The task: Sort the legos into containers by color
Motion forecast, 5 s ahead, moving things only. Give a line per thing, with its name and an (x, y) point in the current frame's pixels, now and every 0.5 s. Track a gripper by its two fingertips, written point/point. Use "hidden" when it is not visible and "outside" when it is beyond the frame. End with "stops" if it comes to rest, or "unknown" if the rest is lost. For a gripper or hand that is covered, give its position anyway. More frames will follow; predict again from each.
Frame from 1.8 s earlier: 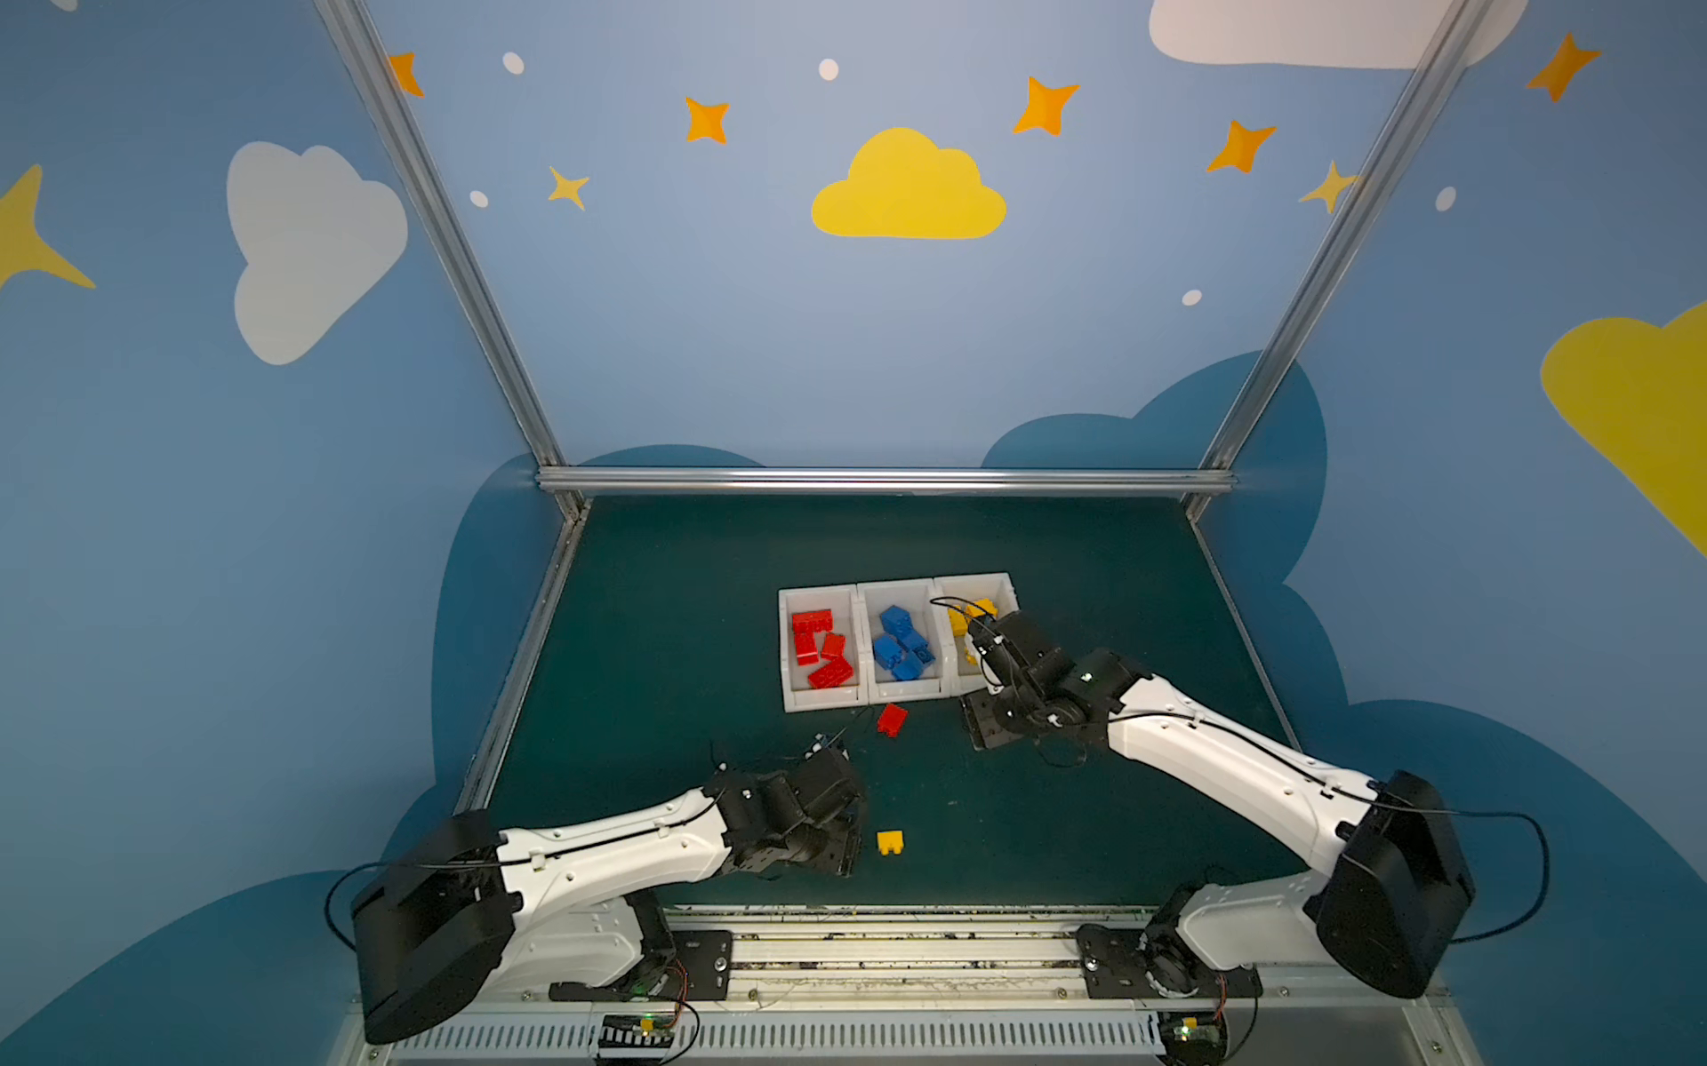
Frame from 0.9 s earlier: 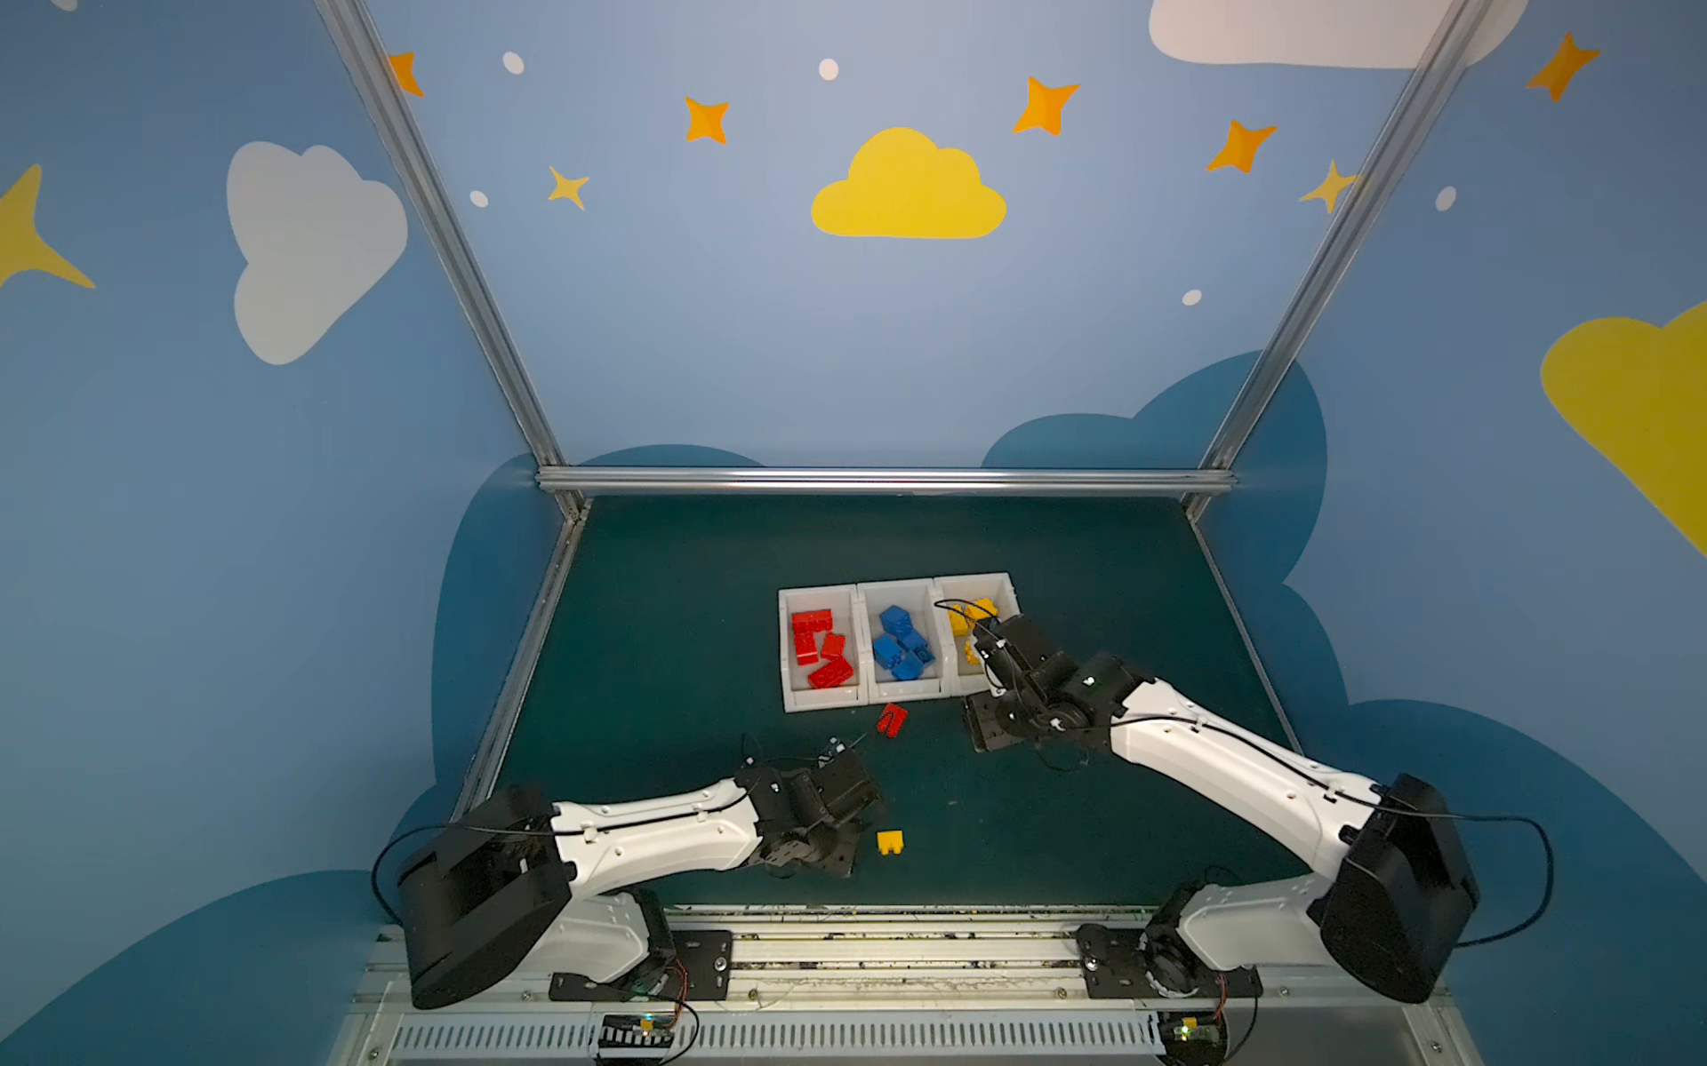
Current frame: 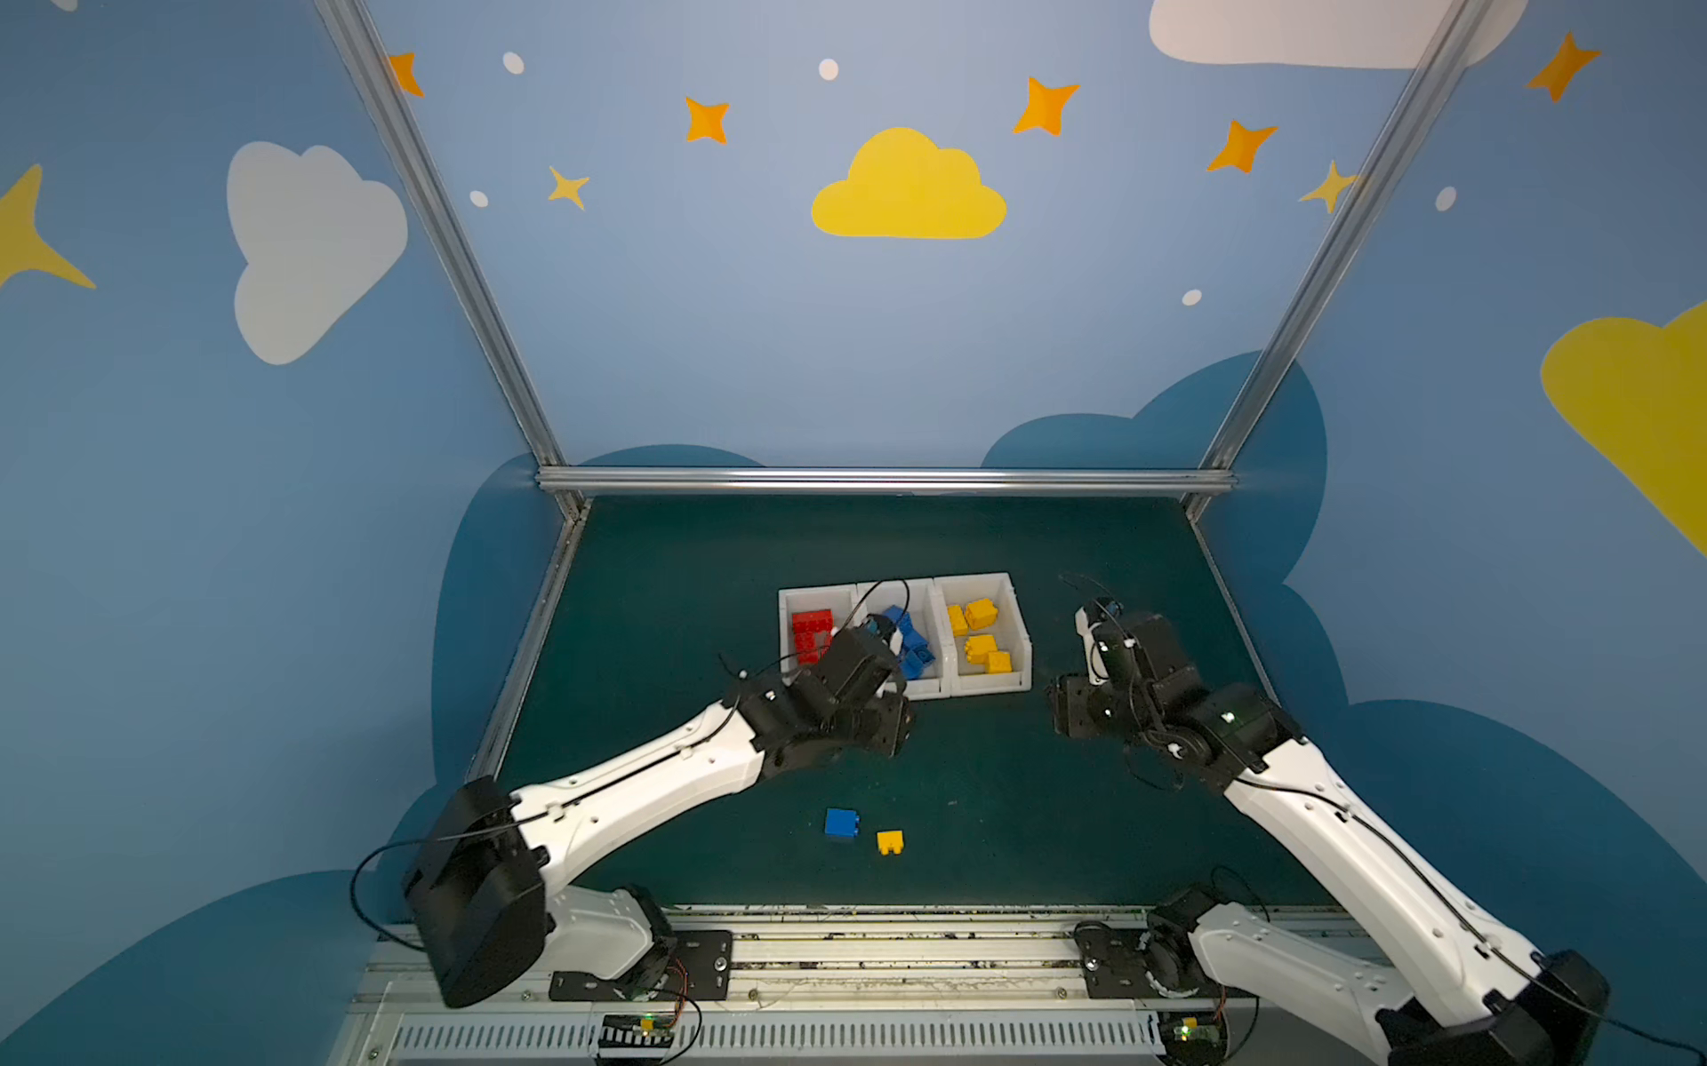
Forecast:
yellow lego brick: (891, 842) (891, 842) (891, 842) (891, 842) (891, 842) (891, 842) (891, 842) (893, 842) hidden hidden (990, 645)
left gripper: (899, 744)/(904, 720) (976, 632)/(990, 610) (978, 636)/(994, 606) (932, 651)/(939, 617) (819, 710)/(822, 676) (774, 764)/(769, 727) (763, 777)/(758, 738) stops
right gripper: (1059, 730)/(1054, 688) (1096, 768)/(1091, 725) (1090, 765)/(1085, 723) (1070, 767)/(1067, 724) (1020, 762)/(1014, 722) (947, 767)/(936, 732) (884, 827)/(869, 797) (893, 854)/(877, 827) (895, 854)/(881, 833) (912, 792)/(899, 773) (969, 675)/(956, 655)

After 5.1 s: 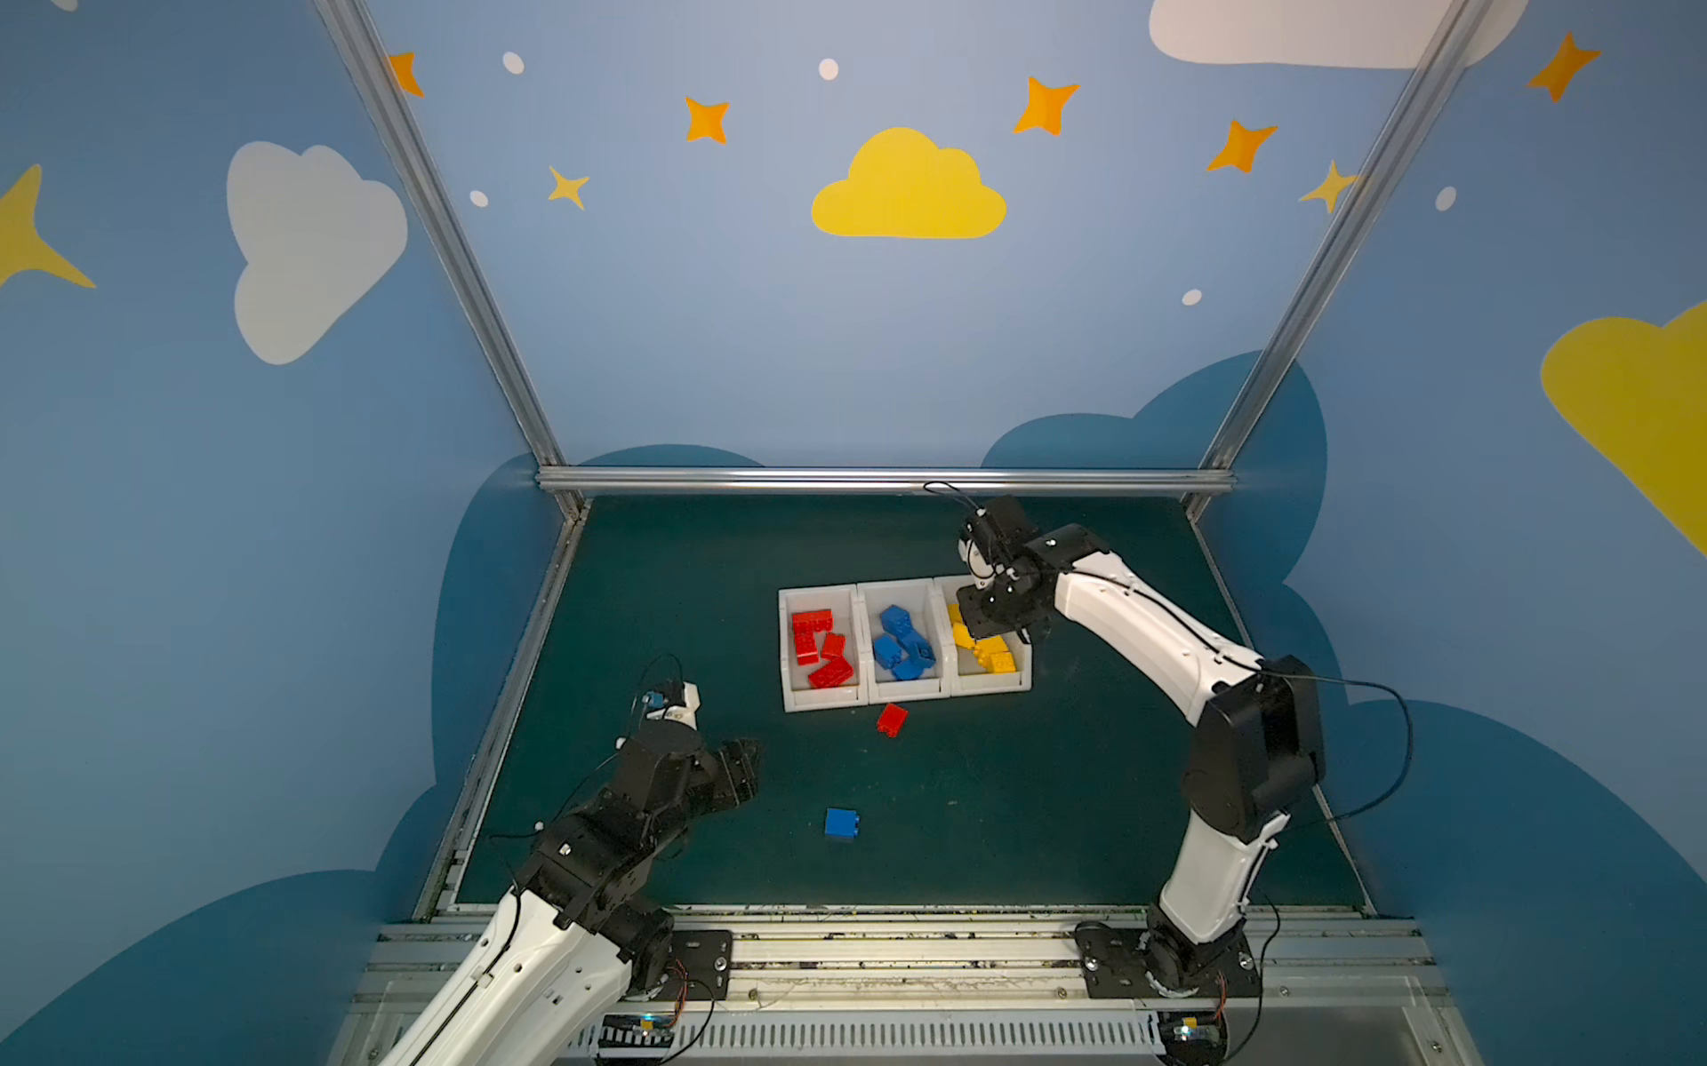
blue lego brick: (840, 823) (840, 823) (840, 823) (840, 823) (840, 823) hidden hidden hidden (893, 666) stops
left gripper: (757, 786)/(752, 746) (757, 786)/(752, 746) (765, 786)/(760, 746) (806, 805)/(808, 765) (848, 825)/(856, 790) (846, 841)/(859, 809) (849, 840)/(861, 816) (881, 763)/(893, 743) (897, 684)/(915, 667) (875, 667)/(890, 643) (839, 683)/(843, 648)
right gripper: (990, 648)/(976, 626) (990, 634)/(974, 610) (984, 629)/(974, 600) (1003, 661)/(995, 626) (1010, 678)/(1005, 644) (1011, 685)/(1006, 650) (1011, 687)/(1006, 652) (1014, 689)/(1009, 655) (1021, 693)/(1014, 659) (1011, 705)/(1003, 670) (980, 718)/(971, 684)

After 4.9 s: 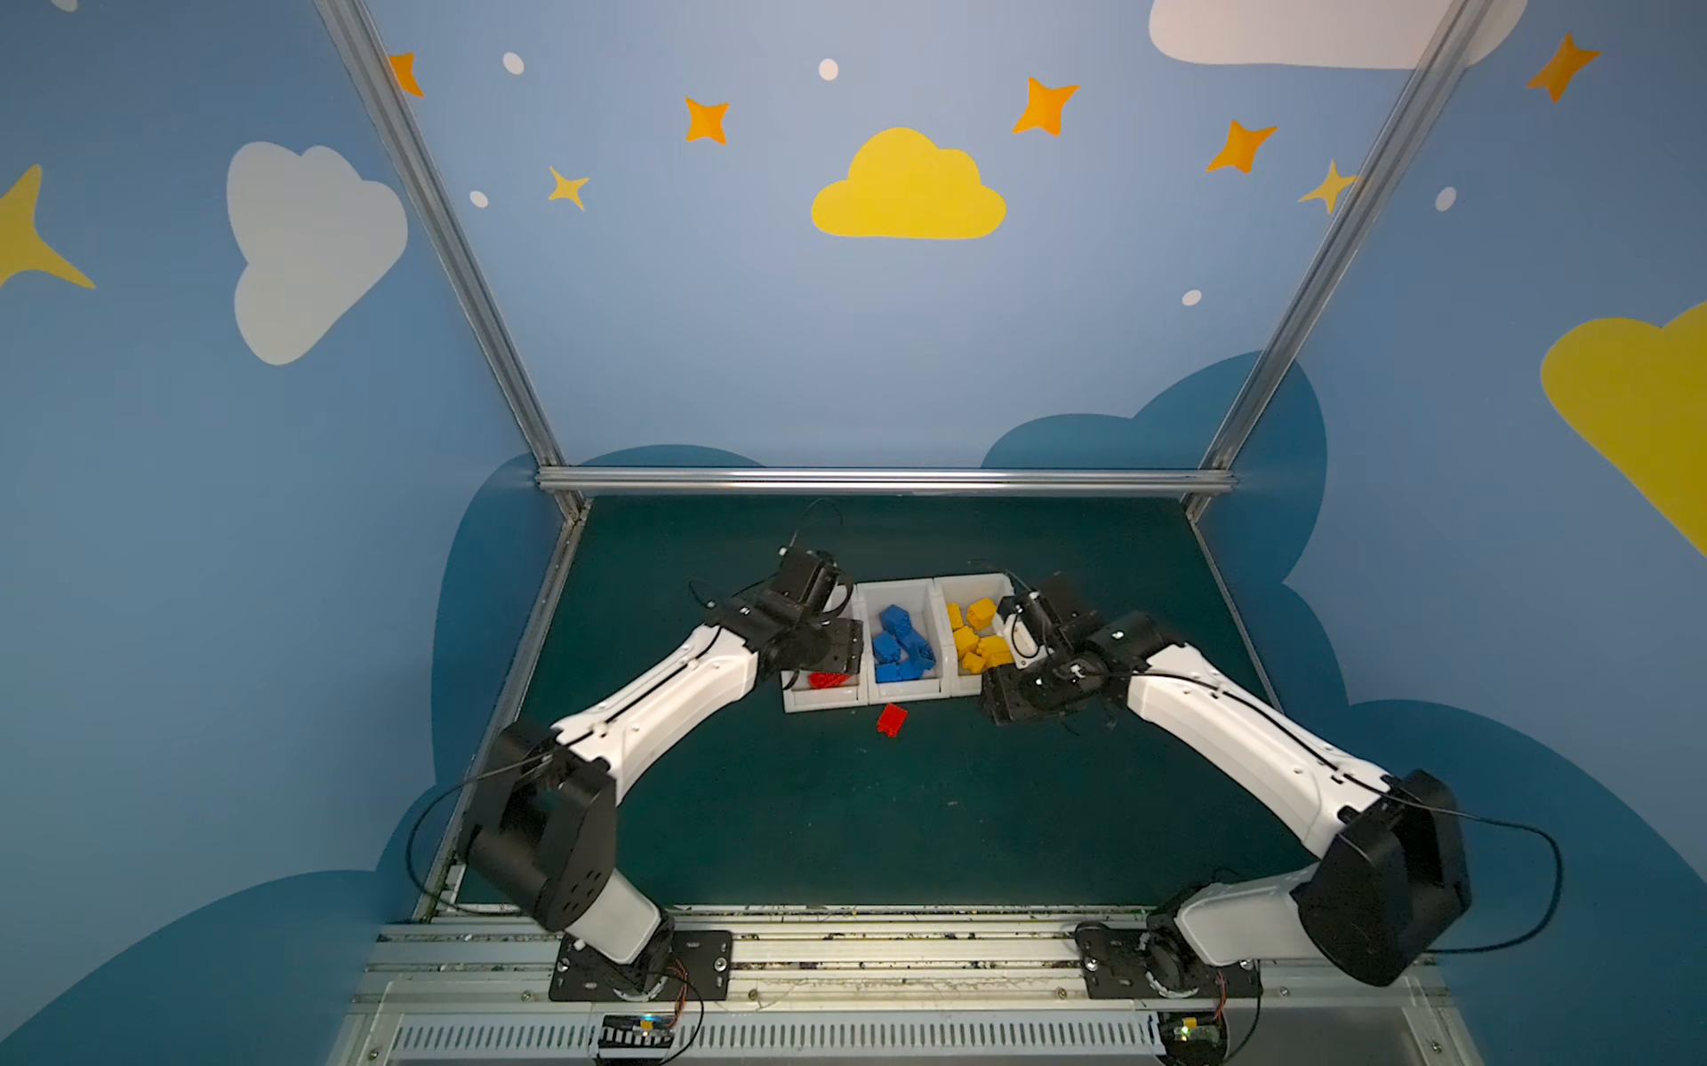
red lego brick: (891, 720) (891, 720) (891, 720) hidden hidden hidden hidden (822, 658) stops
left gripper: (851, 669)/(856, 634) (793, 740)/(791, 701) (764, 783)/(762, 743) (767, 793)/(767, 753) (771, 794)/(770, 754) (768, 797)/(765, 757) (768, 797)/(765, 757) (768, 797)/(765, 757) (773, 755)/(768, 710) (721, 704)/(713, 669) (722, 699)/(720, 666)
right gripper: (992, 717)/(984, 682) (929, 724)/(917, 693) (893, 732)/(880, 702) (891, 734)/(878, 709) (890, 747)/(878, 725) (851, 744)/(840, 722) (826, 685)/(813, 663) (821, 671)/(806, 640) (926, 657)/(917, 617) (1090, 750)/(1094, 715) (1093, 698)/(1100, 663)

